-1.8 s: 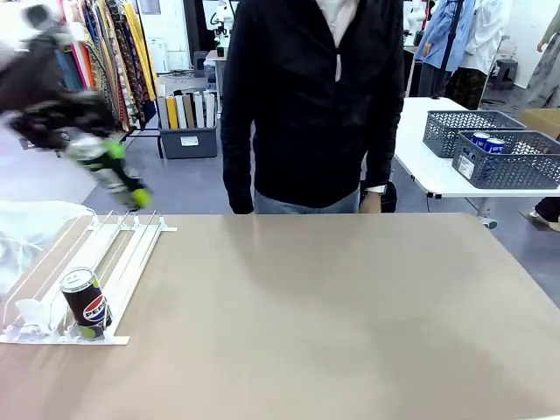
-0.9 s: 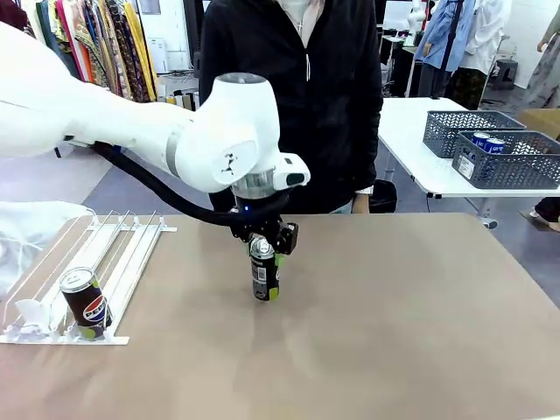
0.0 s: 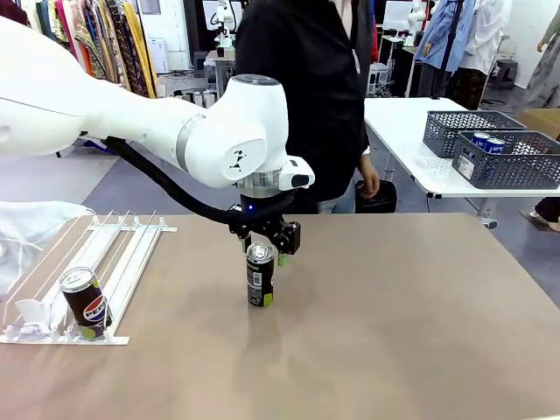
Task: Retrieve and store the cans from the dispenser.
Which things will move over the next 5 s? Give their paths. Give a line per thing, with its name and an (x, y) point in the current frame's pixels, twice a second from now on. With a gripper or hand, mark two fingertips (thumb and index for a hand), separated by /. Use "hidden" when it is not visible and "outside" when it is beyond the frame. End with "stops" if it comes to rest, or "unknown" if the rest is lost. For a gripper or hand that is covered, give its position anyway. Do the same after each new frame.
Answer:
gray plastic basket: (473, 136) (473, 136) (470, 134) (460, 177) (450, 220) (445, 257) (455, 268) stops
hand on the left: outside (431, 130)/(438, 138) (459, 129)/(458, 136) (430, 153)/(429, 166) (401, 176)/(399, 196) (378, 196)/(377, 222) (372, 205)/(371, 229) (316, 209)/(313, 223) (260, 212)/(255, 218) (266, 213)/(261, 220) (288, 199)/(283, 205)
hand on the right: (368, 189)/(370, 197) (423, 113)/(421, 118) (425, 105)/(430, 110) (431, 139)/(438, 143) (437, 174)/(447, 175) (444, 204)/(456, 203) (446, 213)/(456, 212) (413, 212)/(420, 216) (380, 212)/(385, 220) (363, 213)/(368, 222) (364, 216)/(369, 225)
robot's left gripper: (280, 264)/(251, 252) (283, 223)/(244, 215) (196, 143)/(158, 153) (57, 140)/(45, 175) (9, 165)/(20, 207) (8, 160)/(19, 202) (8, 159)/(19, 201) (10, 161)/(20, 203) (24, 221)/outside (79, 233)/(24, 240) (88, 229)/(32, 236)

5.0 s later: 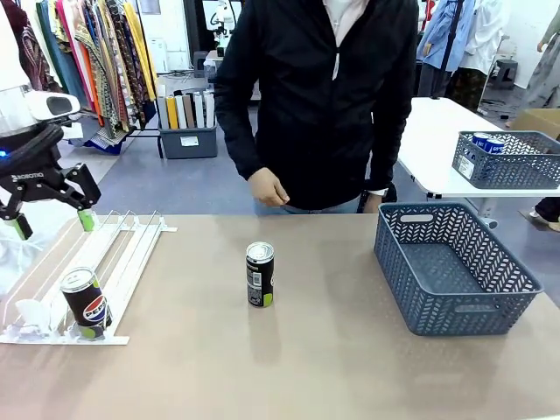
black Pepsi can: (260, 275) (309, 247) (358, 218) (390, 219) (418, 228) (440, 234) stops
black Pepsi can: (87, 304) (87, 304) (87, 304) (87, 304) (87, 304) (83, 297) (62, 265) (42, 233) (41, 221) (87, 218) (235, 219)
hand on the left: (288, 199)/(283, 205) (322, 195)/(319, 206) (357, 190)/(355, 208) (343, 190)/(340, 204) (317, 192)/(312, 200) (295, 196)/(288, 199) (285, 208)/(278, 213) (274, 219)/(268, 227) (267, 223)/(261, 232) (252, 225)/(246, 234) outside
hand on the right: (364, 216)/(369, 225) outside outside outside outside (363, 213)/(368, 221) (368, 213)/(373, 221) (373, 213)/(378, 221) (369, 213)/(375, 222) (352, 215)/(359, 223) (321, 216)/(328, 225)
robot's left gripper: (88, 229)/(32, 236) (101, 245)/(49, 249) (106, 277)/(55, 281) (113, 285)/(64, 289) (105, 287)/(65, 289) (100, 289)/(67, 291) (92, 266)/(57, 268) (48, 199)/(5, 203) (50, 204)/(8, 209) (100, 197)/(62, 200) (245, 206)/(214, 204)

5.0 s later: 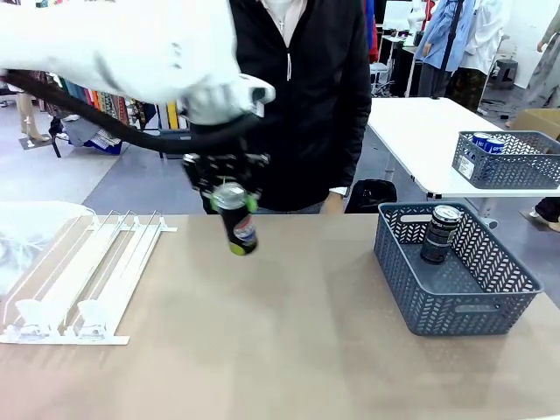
black Pepsi can: (235, 219) (288, 271) (282, 265) (281, 276) (281, 276) (281, 276) (318, 267) (380, 253) (418, 245) stops
hand on the left: outside outside outside outside outside (291, 231)/(263, 242) (326, 229)/(310, 240) (384, 225)/(389, 236) (408, 211)/(420, 222) (321, 195)/(316, 204) (247, 219)/(240, 228)
hand on the right: (321, 216)/(328, 225) (318, 216)/(325, 225) (312, 217)/(318, 226) (318, 217)/(325, 226) (334, 218)/(341, 227) (366, 220)/(371, 229) outside outside outside (369, 218)/(375, 226) (345, 215)/(352, 223)
robot's left gripper: (245, 206)/(214, 204) (300, 258)/(274, 250) (296, 258)/(271, 250) (303, 255)/(265, 242) (300, 239)/(260, 229) (209, 170)/(167, 186) (87, 162)/(75, 207) (61, 173)/(65, 221) stops

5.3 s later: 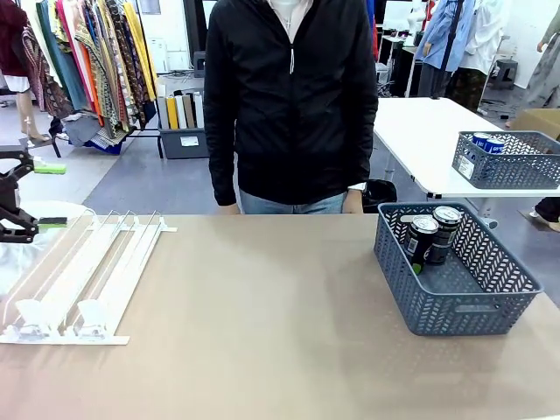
black Pepsi can: (440, 234) (440, 234) (440, 234) (440, 234) (424, 219) (417, 186) (423, 147) (430, 108) (445, 118) (460, 129) (466, 133)
black Pepsi can: (418, 245) (418, 245) (418, 245) (418, 245) (407, 230) (403, 193) (410, 149) (417, 105) (431, 116) (446, 126) (452, 130)
gray plastic basket: (455, 268) (455, 268) (455, 268) (455, 268) (436, 247) (427, 204) (434, 156) (442, 108) (455, 120) (468, 131) (473, 136)
hand on the left: (240, 225)/(234, 234) (245, 226)/(239, 234) (319, 201)/(318, 211) (372, 203)/(372, 227) (372, 197)/(375, 226) (380, 170)/(383, 194) (410, 139)/(409, 158) (440, 108)/(436, 122) (388, 154)/(383, 165) (336, 200)/(329, 209) (305, 219)/(298, 228)
hand on the right: (343, 213)/(351, 221) (347, 212)/(355, 220) (387, 204)/(397, 209) (435, 206)/(449, 208) (433, 192)/(447, 193) (412, 161)/(423, 161) (406, 127)/(413, 125) (399, 94)/(403, 89) (382, 133)/(384, 134) (365, 172)/(365, 178) (359, 193)/(360, 202)

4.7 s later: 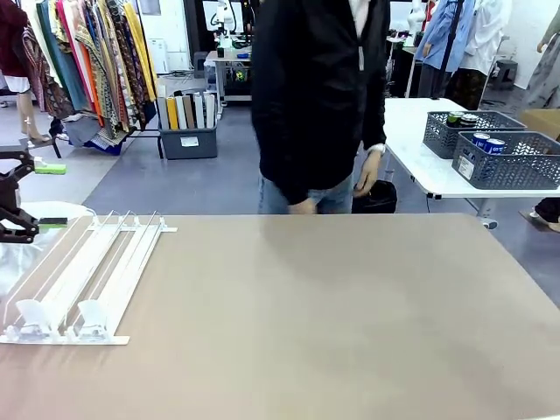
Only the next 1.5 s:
hand on the left: (315, 218)/(308, 227) (298, 220)/(292, 229) (282, 222)/(275, 231) (265, 224)/(259, 233)
hand on the right: (358, 187)/(357, 196) (360, 197)/(362, 205) (363, 206)/(366, 215) (365, 215)/(371, 224)

